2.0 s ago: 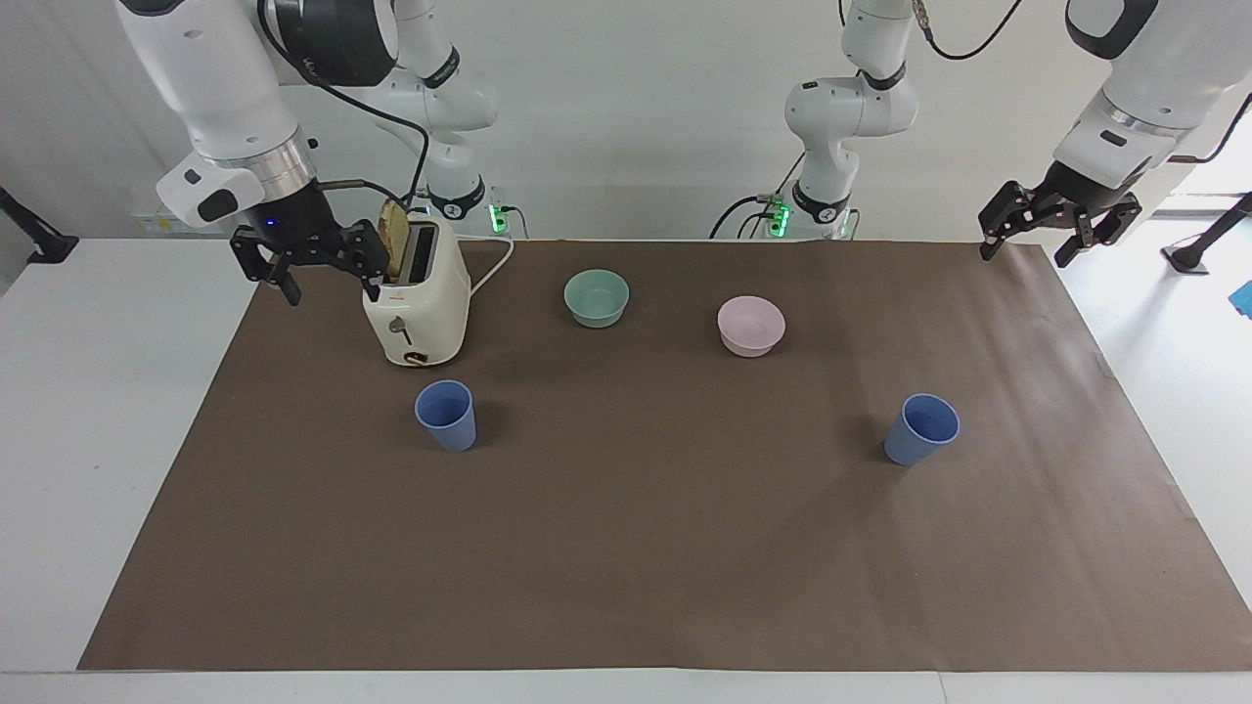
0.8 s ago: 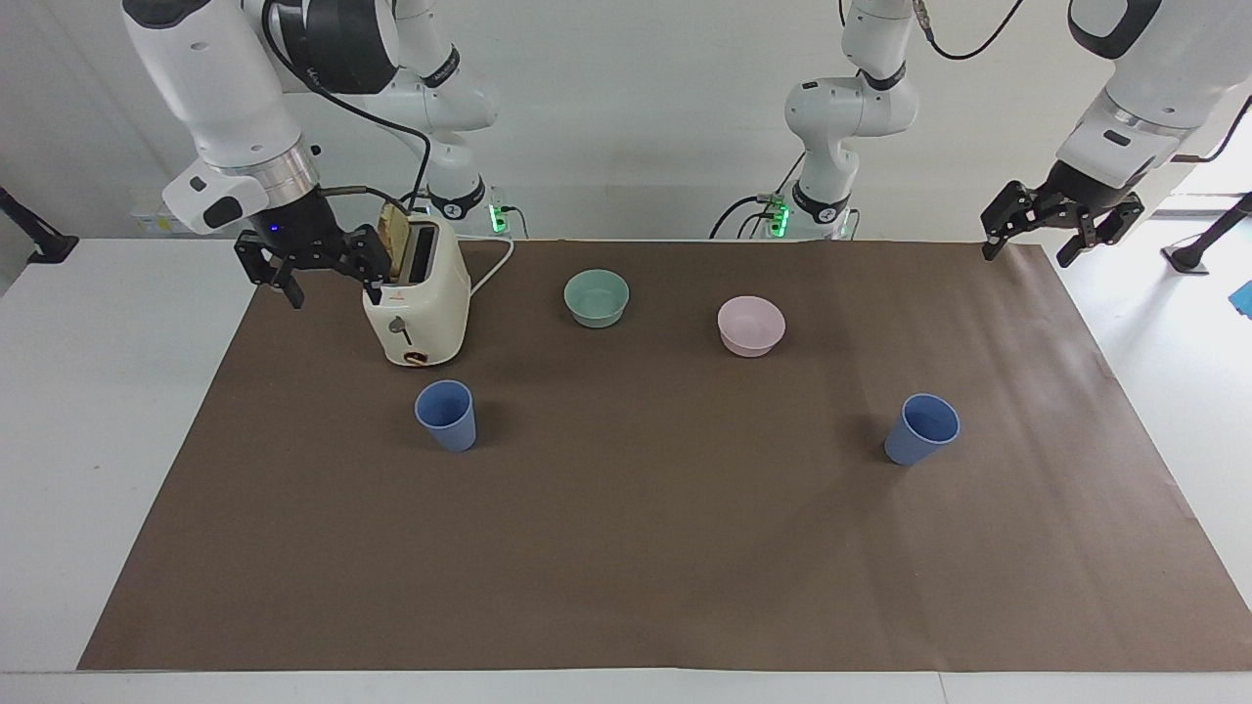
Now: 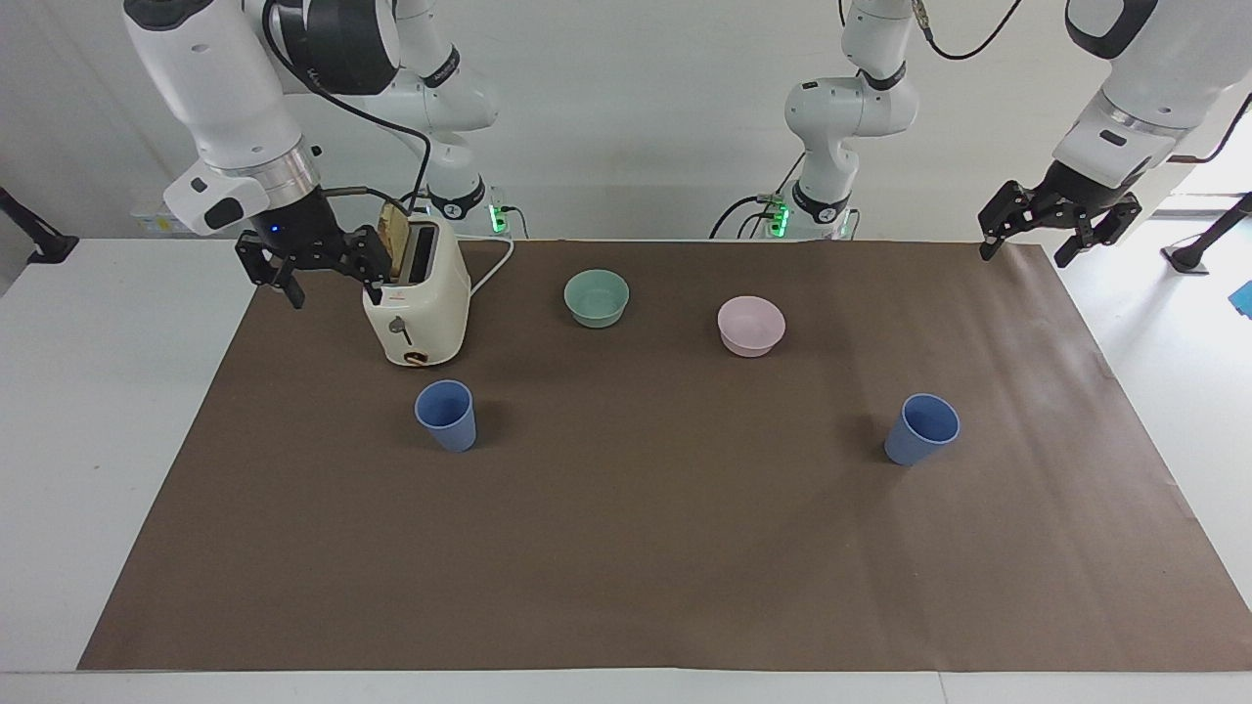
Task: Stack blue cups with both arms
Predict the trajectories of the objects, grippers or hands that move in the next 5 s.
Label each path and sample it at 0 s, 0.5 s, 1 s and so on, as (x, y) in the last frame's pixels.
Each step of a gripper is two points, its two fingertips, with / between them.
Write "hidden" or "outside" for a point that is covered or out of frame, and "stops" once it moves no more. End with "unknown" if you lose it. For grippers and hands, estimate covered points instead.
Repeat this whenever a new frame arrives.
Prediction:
robot's left gripper: (990, 255)/(1060, 261) (993, 258)/(1064, 264) (995, 260)/(1066, 265) (995, 260)/(1066, 265) (994, 259)/(1066, 265) (995, 260)/(1067, 266) (996, 264)/(1068, 270) (997, 284)/(1069, 289) (986, 341)/(1056, 346) (958, 371)/(1022, 376) (935, 390)/(994, 395)

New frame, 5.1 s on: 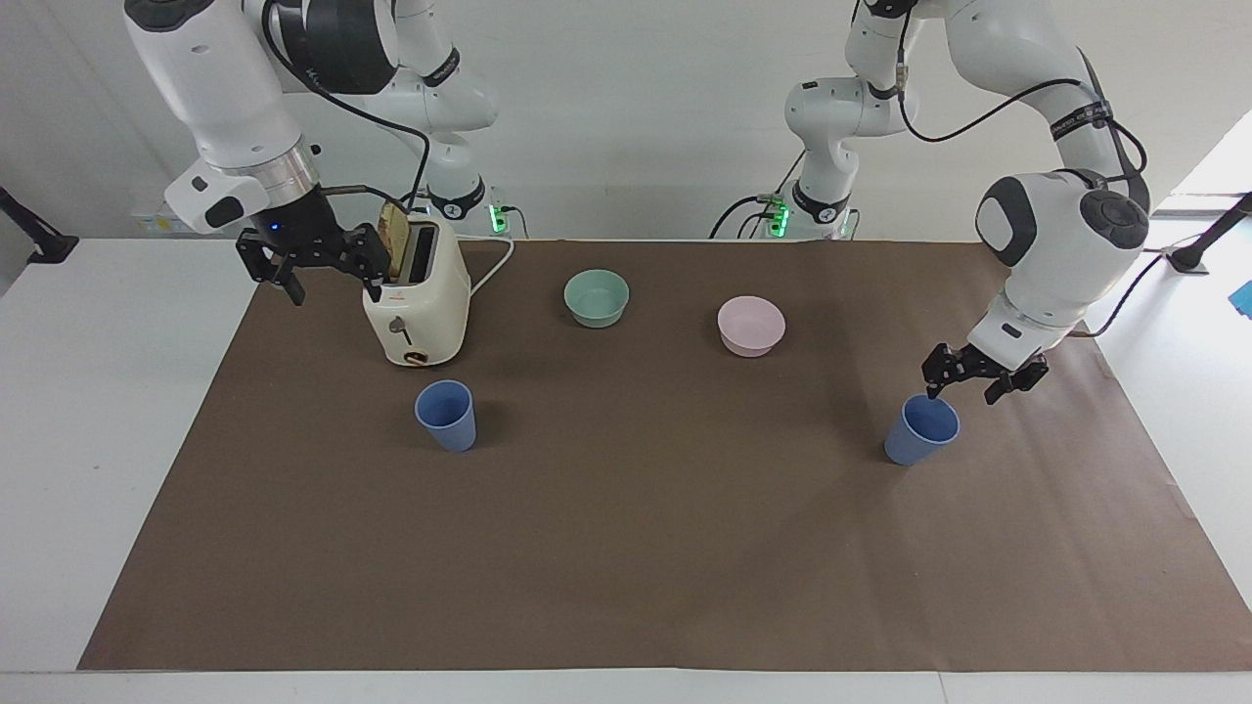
blue cup: (921, 428) (921, 428) (921, 429) (896, 426) (821, 414) (729, 410) (700, 406) (683, 405) stops
robot's left gripper: (935, 395)/(990, 400) (929, 427)/(969, 429) (944, 432)/(947, 432) (953, 425)/(956, 425) (836, 416)/(838, 416) (744, 411)/(747, 411) (701, 406)/(710, 406) (702, 401)/(754, 399) (794, 343)/(854, 344) (909, 310)/(976, 314) (962, 285)/(1032, 289)
robot's right gripper: (303, 299)/(374, 297) (303, 300)/(374, 297) (303, 299)/(374, 297) (303, 299)/(374, 297) (303, 299)/(374, 297) (303, 299)/(374, 297) (304, 297)/(375, 296) (301, 297)/(372, 296) (301, 309)/(369, 309) (359, 375)/(421, 371) (383, 413)/(442, 408)

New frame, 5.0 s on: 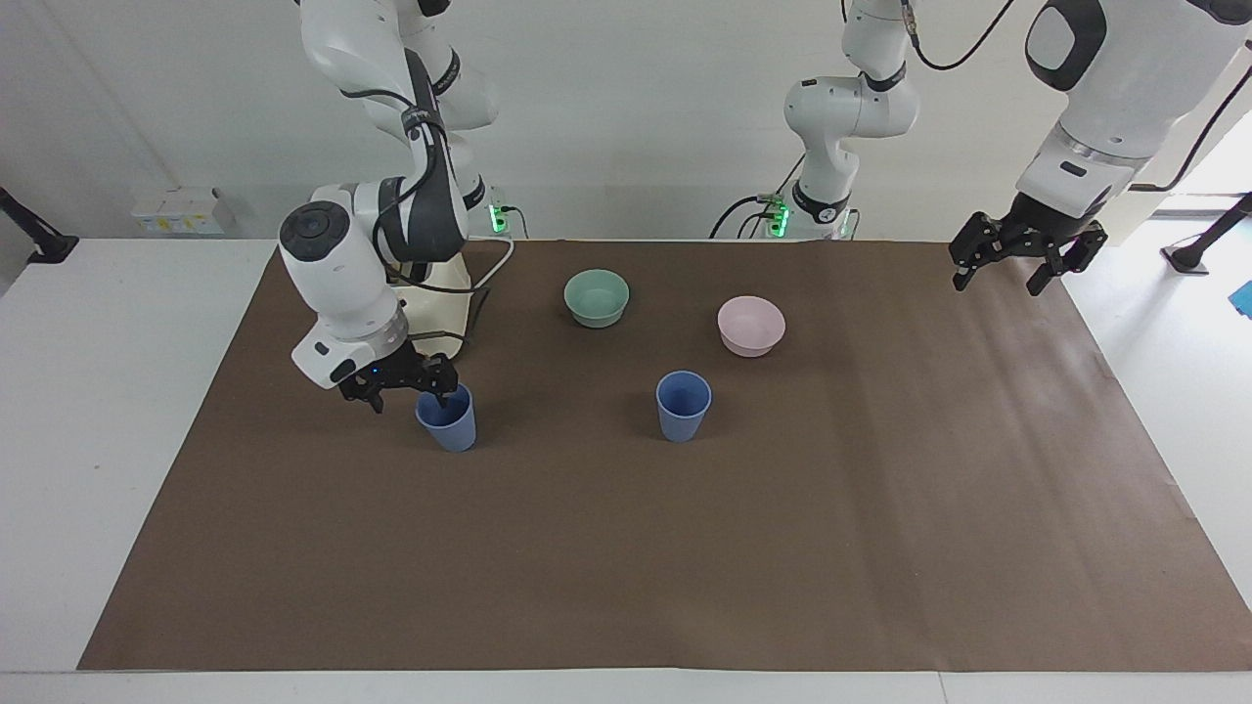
blue cup: (446, 415) (446, 415) (461, 409) (546, 391) (642, 373) (675, 367) (689, 380) (687, 392) stops
robot's right gripper: (383, 413)/(442, 409) (404, 420)/(438, 418) (433, 417)/(435, 417) (504, 396)/(507, 396) (613, 373)/(616, 373) (666, 360)/(669, 360) (661, 377)/(664, 377) (658, 390)/(666, 390) (626, 387)/(681, 386) (549, 348)/(614, 352) (447, 299)/(519, 301)

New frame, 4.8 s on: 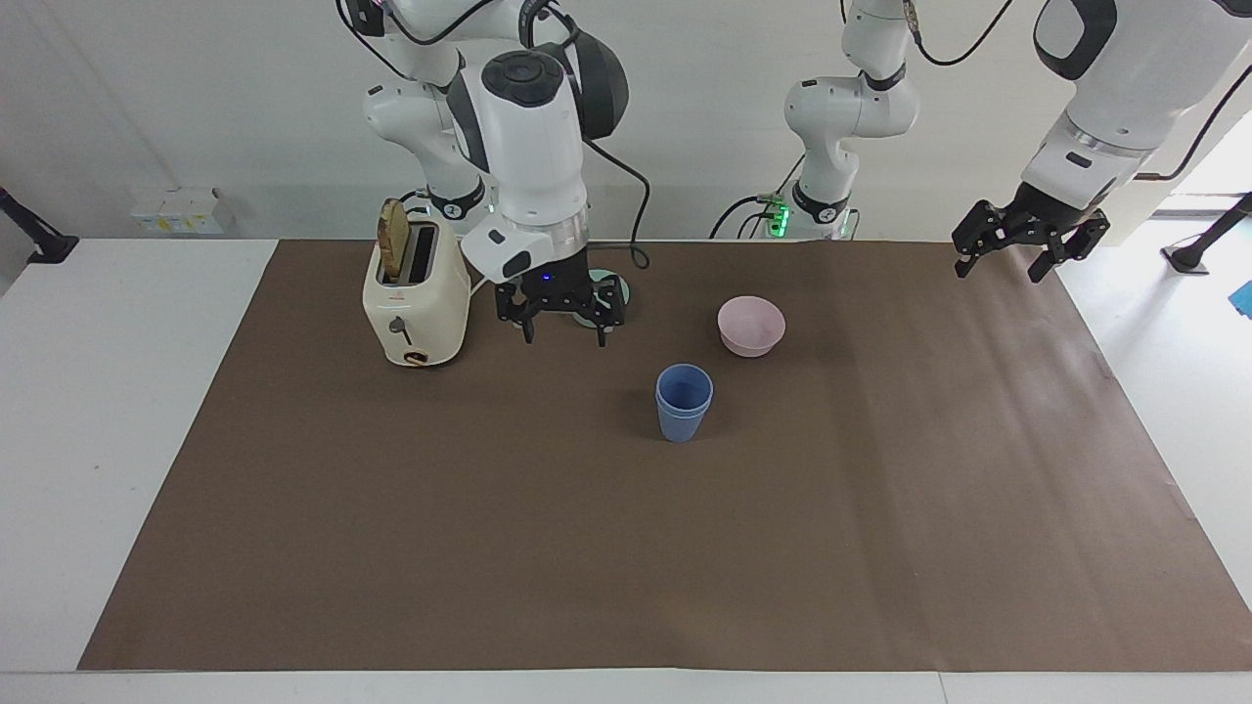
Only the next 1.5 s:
robot's right gripper: (492, 321)/(561, 324) (365, 280)/(440, 281) (302, 282)/(374, 284) (300, 277)/(370, 280)

